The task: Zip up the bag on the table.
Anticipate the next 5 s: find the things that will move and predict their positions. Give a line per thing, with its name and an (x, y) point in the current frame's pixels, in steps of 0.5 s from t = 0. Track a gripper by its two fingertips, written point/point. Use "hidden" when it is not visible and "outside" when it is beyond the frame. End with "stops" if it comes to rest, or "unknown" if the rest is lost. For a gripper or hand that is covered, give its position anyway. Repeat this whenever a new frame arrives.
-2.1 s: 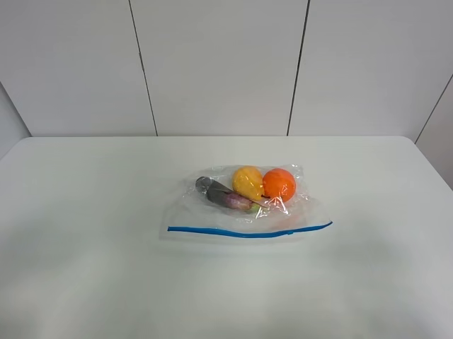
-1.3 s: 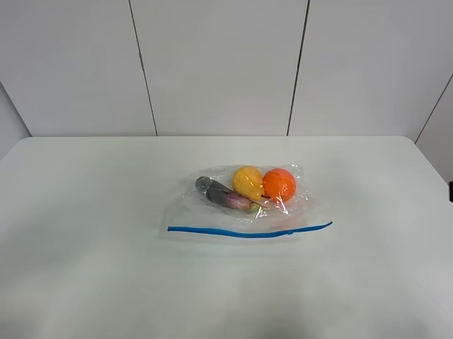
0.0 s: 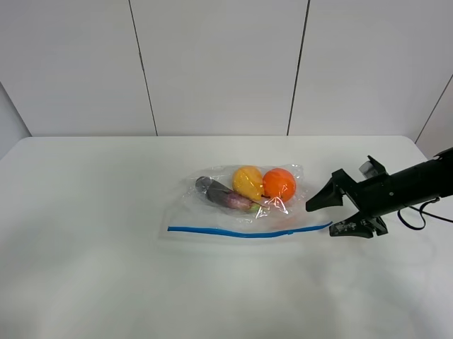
clear zip bag of produce with blue zipper: (246, 203) (246, 203) (246, 203) (246, 203) (246, 203) (245, 202) (241, 196) (237, 190) stops
right gripper: (306, 208)/(330, 233) (301, 209)/(321, 229) (297, 223)/(318, 240) (306, 225)/(319, 236) (310, 227)/(315, 233) (308, 223)/(310, 228) (299, 210)/(301, 215) (294, 200)/(297, 205) stops

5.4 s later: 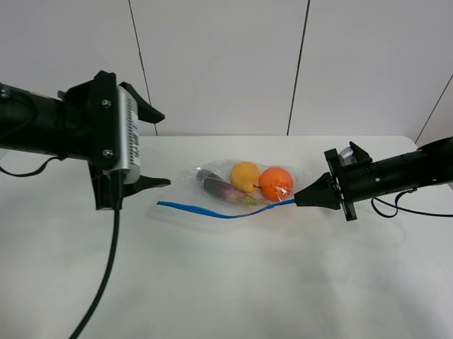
left gripper: (165, 117)/(171, 182) (228, 163)/(233, 218) (273, 177)/(277, 226) (273, 185)/(283, 220) (273, 187)/(280, 213) (271, 191)/(277, 212) (268, 197)/(274, 215) (271, 201)/(275, 210) (272, 204)/(274, 208) (247, 202)/(248, 205) (216, 189)/(217, 192)

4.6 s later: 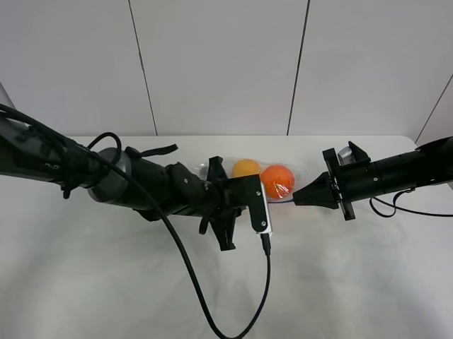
clear zip bag of produce with blue zipper: (237, 187) (240, 181) (243, 177) (242, 175) (242, 177) (243, 180) stops
left gripper: (241, 201)/(242, 204) (210, 186)/(211, 188) (178, 173)/(179, 176) (171, 170)/(171, 173) (165, 165)/(168, 177) (141, 148)/(152, 176) (122, 123)/(136, 150) (129, 103)/(138, 116) (152, 101)/(165, 110) (85, 170)/(121, 173) (69, 173)/(112, 177)

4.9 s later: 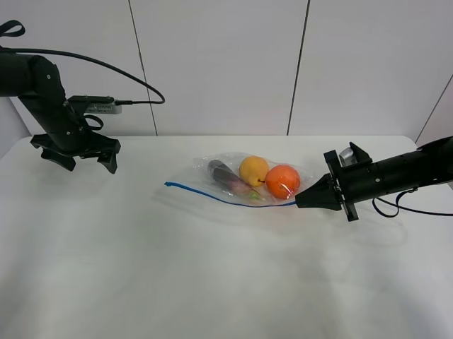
left gripper: (71, 170)/(114, 174) (55, 190)/(102, 193) (22, 198)/(76, 203) (0, 249)/(25, 254) outside outside outside outside outside outside outside
right gripper: (295, 200)/(297, 205) (295, 200)/(297, 205) (295, 200)/(297, 205) (295, 200)/(297, 205) (295, 200)/(297, 205) (295, 200)/(297, 205) (297, 200)/(303, 207) (321, 177)/(354, 189) (359, 159)/(404, 161) (375, 176)/(428, 175) (394, 206)/(452, 203)

